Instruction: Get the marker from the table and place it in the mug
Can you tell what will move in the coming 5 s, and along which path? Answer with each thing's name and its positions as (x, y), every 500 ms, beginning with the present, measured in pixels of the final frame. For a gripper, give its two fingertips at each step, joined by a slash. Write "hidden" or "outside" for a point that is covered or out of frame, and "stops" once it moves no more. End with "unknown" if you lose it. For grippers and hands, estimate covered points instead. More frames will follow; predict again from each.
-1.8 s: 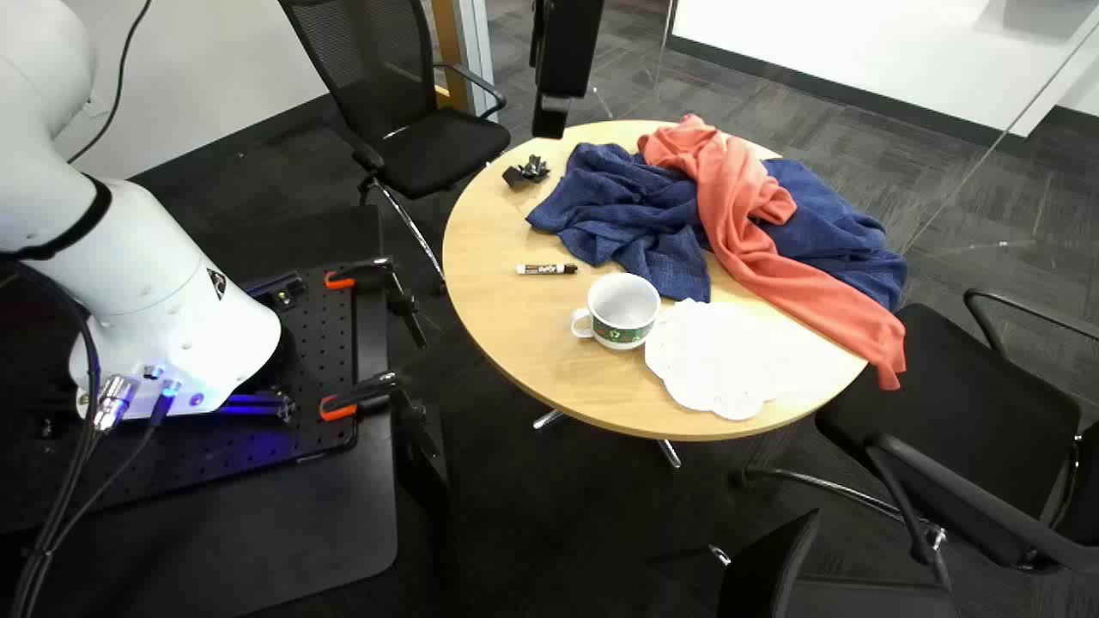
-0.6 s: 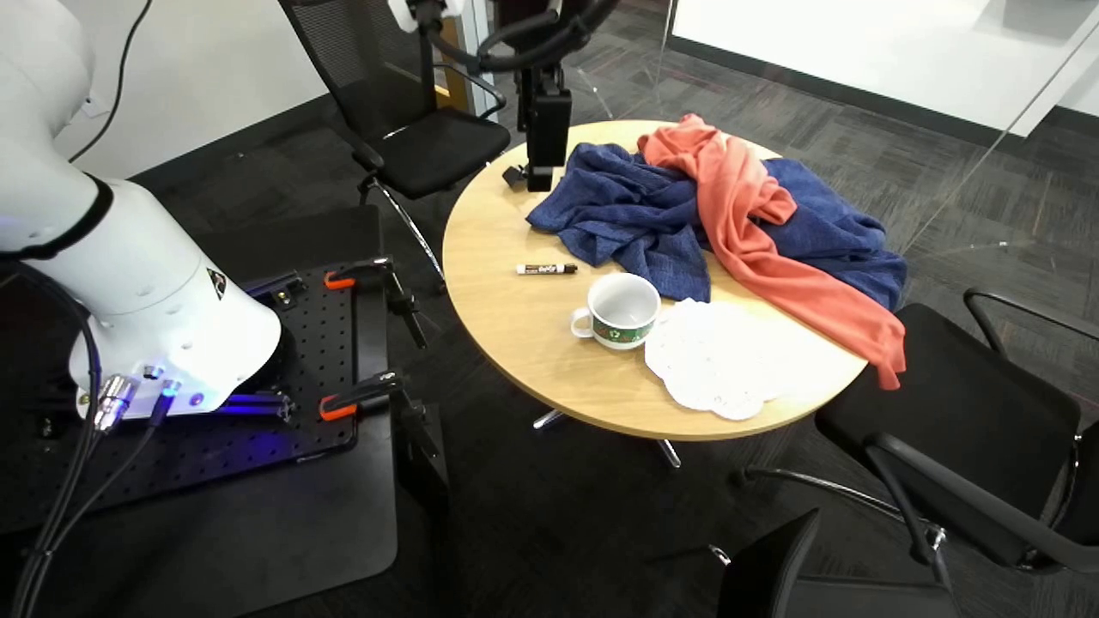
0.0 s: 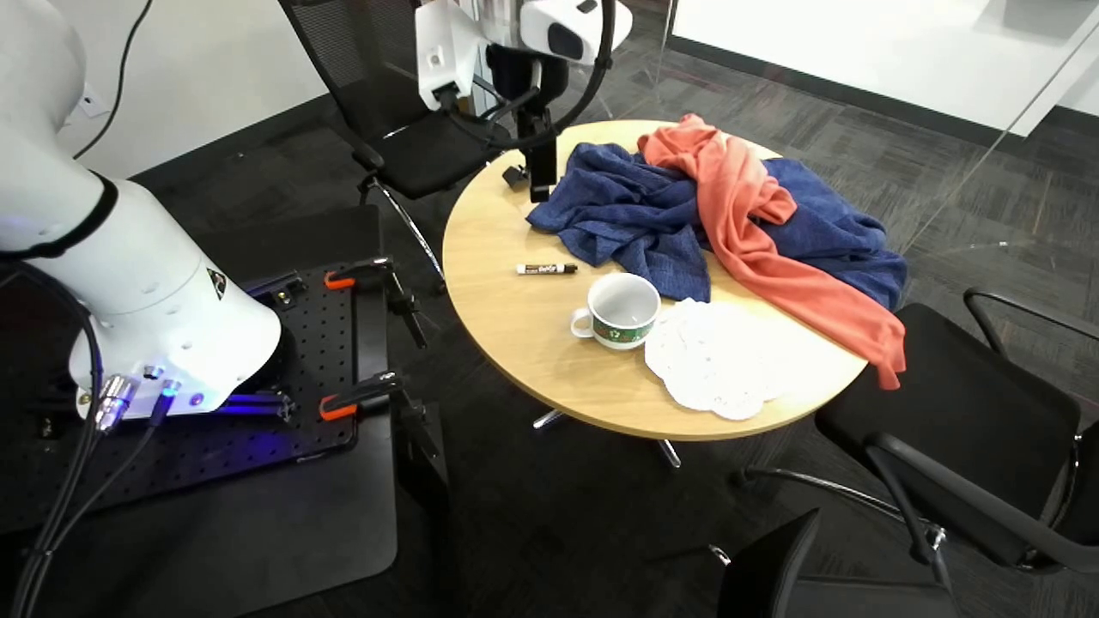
gripper: (541, 200)/(529, 153) (537, 203)/(530, 162) (531, 205)/(529, 166) (530, 207)/(527, 168) (525, 227)/(519, 192) (529, 239)/(524, 206) (534, 251)/(529, 221) (539, 265)/(535, 235) (542, 273)/(539, 243) (547, 279)/(543, 250) (557, 284)/(554, 257)

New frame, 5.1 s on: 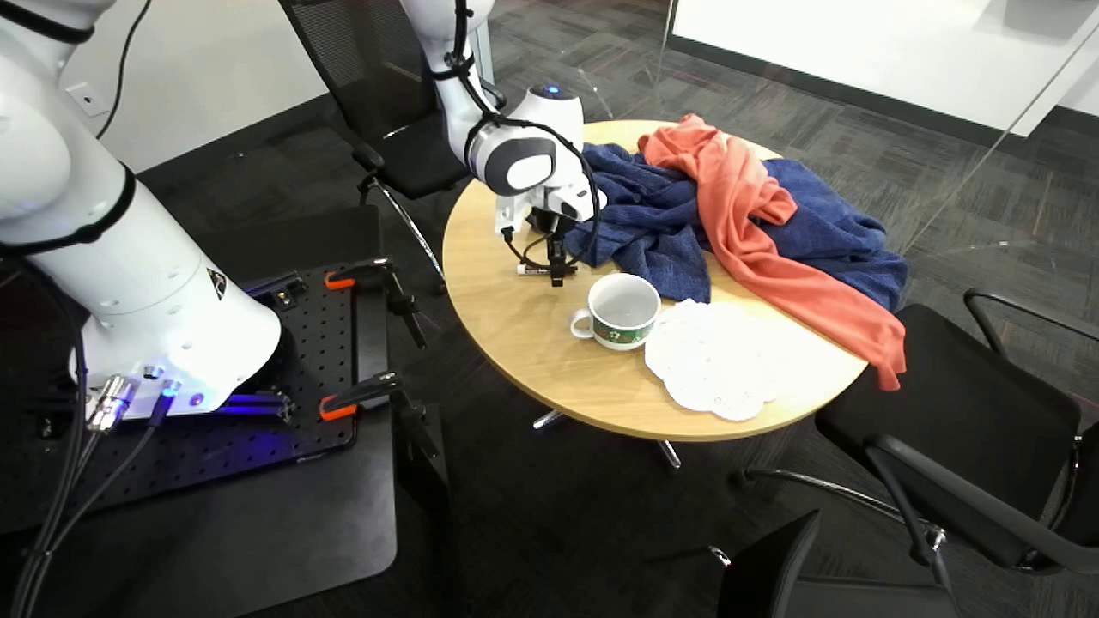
black and white marker: (546, 270) (547, 271) (549, 256) (554, 217) (561, 175) (561, 155) (563, 155) (591, 162) (622, 172) (648, 186) (659, 200)
gripper: (559, 285)/(557, 262) (562, 280)/(561, 273) (565, 263)/(564, 257) (569, 222)/(569, 216) (577, 177)/(575, 171) (572, 157)/(570, 151) (577, 161)/(575, 155) (603, 165)/(602, 159) (642, 173)/(642, 167) (669, 184)/(671, 178) (674, 198)/(679, 193)

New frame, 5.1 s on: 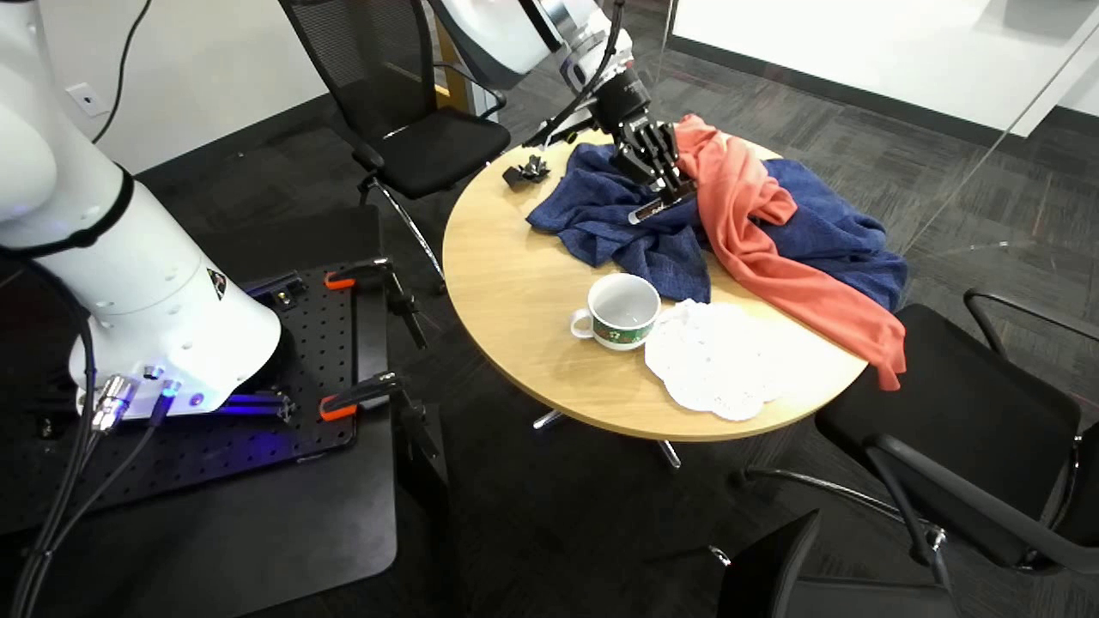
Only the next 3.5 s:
black and white marker: (661, 204) (659, 222) (656, 254) (646, 276) (636, 298) (627, 315) stops
gripper: (672, 201)/(678, 196) (667, 221)/(674, 216) (664, 255)/(672, 251) (654, 279)/(661, 275) (644, 293)/(651, 289) (634, 295)/(653, 285) (641, 268)/(676, 248) (653, 244)/(690, 221)

